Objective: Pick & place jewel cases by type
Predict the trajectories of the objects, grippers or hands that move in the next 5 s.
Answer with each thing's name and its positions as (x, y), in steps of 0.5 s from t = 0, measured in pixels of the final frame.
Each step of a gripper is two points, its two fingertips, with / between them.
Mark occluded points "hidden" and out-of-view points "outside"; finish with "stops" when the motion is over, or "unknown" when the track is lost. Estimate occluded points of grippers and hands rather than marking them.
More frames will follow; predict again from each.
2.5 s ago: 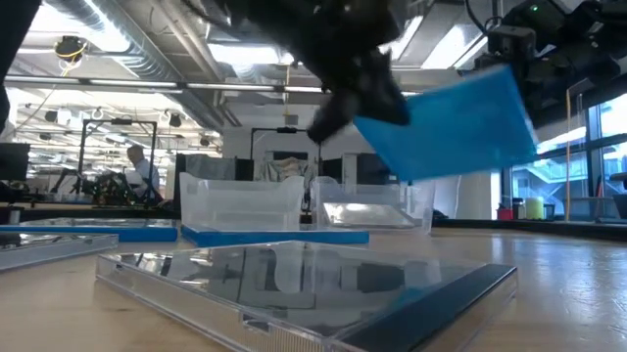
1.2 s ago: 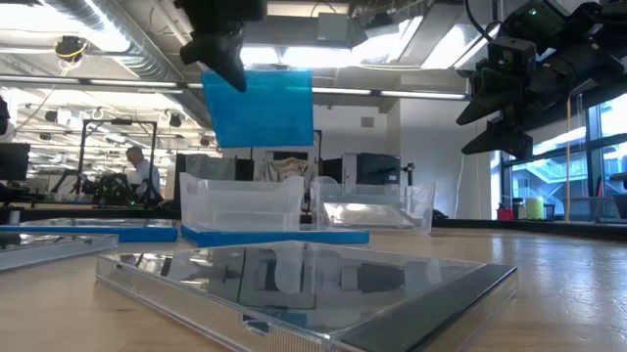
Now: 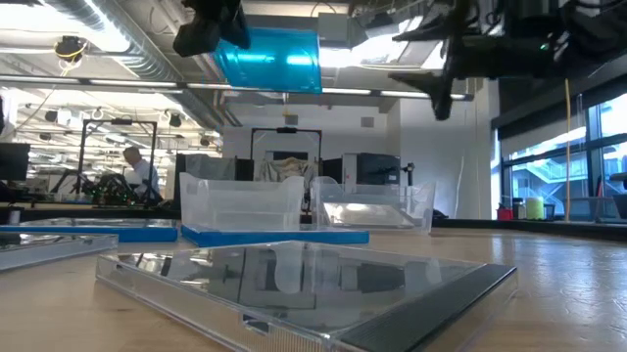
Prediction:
blue plastic disc case: (269, 61) (275, 56) (278, 49) (279, 49) (279, 50) (279, 49) (279, 47) (281, 45) (284, 43) (284, 60) (279, 78)
robot's left gripper: (248, 44)/(247, 45) (256, 40)/(256, 42) (256, 33)/(256, 34) (256, 33)/(256, 35) (257, 32)/(257, 34) (257, 31)/(257, 34) (257, 31)/(257, 33) (258, 32)/(257, 34) (259, 36)/(257, 42) (265, 71)/(254, 88) (245, 45)/(230, 41)
robot's right gripper: (388, 41)/(386, 76) (333, 35)/(332, 68) (332, 51)/(335, 82) (332, 50)/(334, 82) (316, 52)/(319, 85) (314, 38)/(314, 72) (312, 38)/(313, 72) (311, 44)/(313, 70) (312, 48)/(312, 54) (312, 49)/(312, 55) (312, 58)/(313, 63)

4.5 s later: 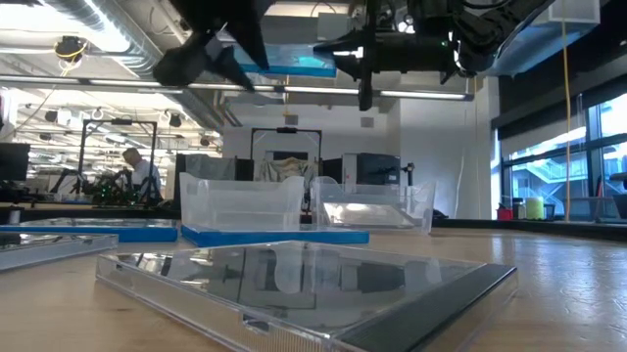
blue plastic disc case: (284, 60) (279, 78) (260, 113) (253, 150) (251, 179) (251, 191) (237, 201) stops
robot's left gripper: (265, 71)/(254, 88) (245, 45)/(230, 41) (239, 23)/(233, 15) (231, 56)/(229, 51) (230, 57)/(228, 52) (230, 59)/(227, 55) (226, 65)/(224, 61) (223, 84)/(217, 83) (225, 157)/(220, 156) (233, 180)/(233, 178) (228, 193)/(230, 190)
robot's right gripper: (312, 49)/(312, 55) (312, 58)/(313, 63) (293, 91)/(295, 94) (266, 130)/(268, 132) (272, 152)/(275, 154) (281, 160)/(291, 163) (272, 133)/(283, 136) (309, 134)/(311, 146) (325, 168)/(323, 169) (319, 198)/(315, 196) (315, 218)/(310, 212)

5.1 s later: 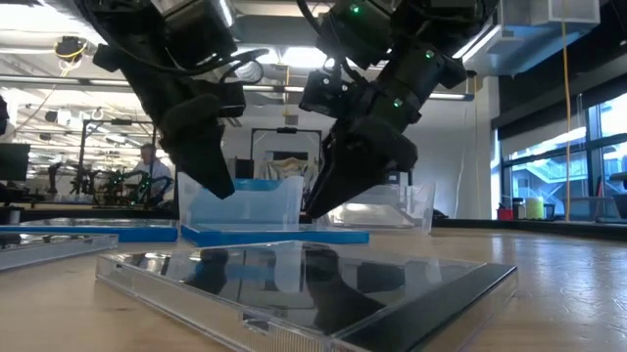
blue plastic disc case: (271, 236) (280, 236) (286, 234) (286, 231) (284, 227) (282, 224) (284, 207) (294, 185) (304, 156) (312, 135) (316, 123)
robot's left gripper: (226, 195)/(232, 192) (221, 228)/(234, 224) (233, 237)/(246, 229) (243, 232)/(255, 216) (242, 229)/(255, 210) (241, 230)/(252, 211) (241, 228)/(252, 210) (251, 194)/(261, 172) (257, 164)/(266, 139) (266, 147)/(274, 118) (272, 139)/(278, 109)
robot's right gripper: (313, 216)/(308, 211) (320, 220)/(311, 212) (355, 257)/(343, 241) (348, 262)/(338, 243) (339, 257)/(331, 237) (335, 246)/(329, 229) (334, 219)/(331, 209) (344, 199)/(343, 190) (356, 164)/(356, 155) (360, 141)/(360, 133) (363, 133)/(363, 125)

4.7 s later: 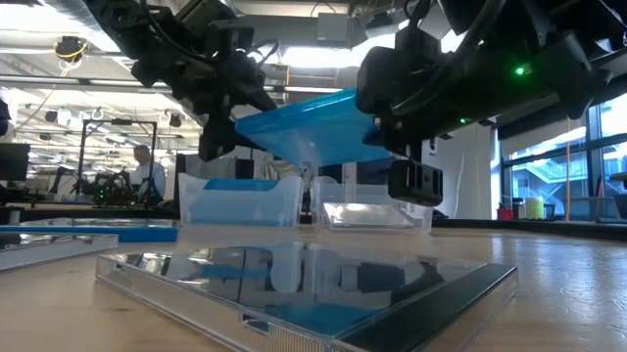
blue plastic disc case: (315, 127) (316, 119) (315, 113) (309, 104) (295, 94) (290, 93) (286, 89) (285, 88) (279, 97) (258, 116) (244, 142)
robot's left gripper: (272, 140)/(279, 110) (266, 137)/(272, 109) (252, 130)/(259, 104) (254, 127)/(264, 99) (264, 105)/(269, 81) (266, 97)/(268, 88) (266, 93)/(267, 87) (266, 90)/(266, 86) (262, 97)/(262, 93) (243, 101)/(243, 100) (236, 124)/(236, 123)
robot's right gripper: (361, 139)/(362, 131) (358, 133)/(359, 125) (359, 130)/(360, 122) (359, 124)/(360, 116) (337, 120)/(339, 112) (338, 122)/(338, 113) (318, 120)/(324, 86) (323, 99)/(335, 62) (346, 103)/(360, 66) (348, 114)/(362, 79) (345, 120)/(361, 87)

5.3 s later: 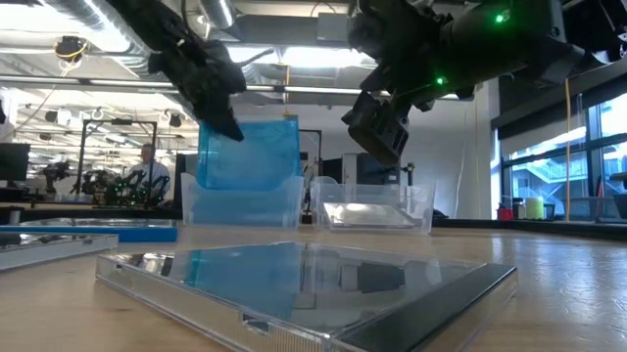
blue plastic disc case: (249, 157) (250, 162) (251, 167) (249, 182) (247, 195) stops
robot's left gripper: (241, 139)/(241, 139) (239, 151)/(239, 150) (245, 149)/(245, 147) (243, 147)/(242, 143) (234, 96)/(234, 90) (201, 96)/(202, 88) (129, 162)/(135, 156) (103, 168)/(100, 161) (105, 166)/(116, 154) (70, 181)/(86, 166) (15, 204)/(40, 192)
robot's right gripper: (344, 120)/(361, 88) (345, 122)/(361, 90) (345, 123)/(361, 90) (345, 123)/(361, 90) (344, 122)/(361, 91) (294, 127)/(315, 111) (266, 155)/(277, 144) (261, 155)/(269, 149) (253, 140)/(265, 157) (247, 129)/(262, 158) (209, 156)/(236, 183)

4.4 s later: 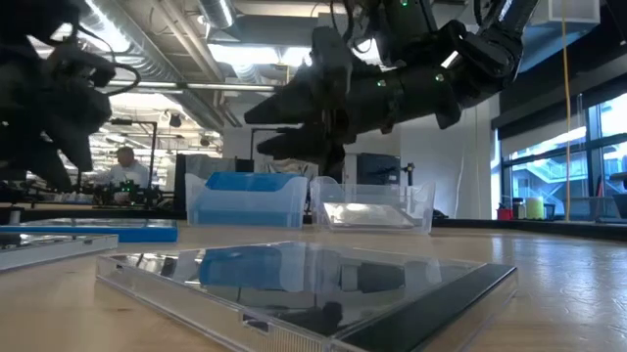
blue plastic disc case: (90, 230) (91, 230) (92, 230) (96, 227) (105, 220) (114, 212) (126, 202) (140, 191) (156, 165) (187, 93) (207, 35)
robot's left gripper: (71, 186)/(87, 171) (24, 199)/(47, 187) (6, 220)/(32, 211) (19, 229)/(47, 221) (63, 235)/(88, 220) (102, 226)/(120, 208) (119, 209)/(126, 200) (138, 184)/(139, 184) (155, 152)/(155, 152) (179, 91)/(179, 90) (198, 21)/(197, 21)
robot's right gripper: (245, 122)/(257, 150) (216, 136)/(239, 166) (171, 209)/(204, 233) (166, 210)/(200, 233) (164, 214)/(199, 237) (162, 214)/(197, 237) (164, 217)/(197, 236) (185, 204)/(219, 201) (267, 164)/(296, 153) (314, 129)/(341, 132) (280, 70)/(293, 78)

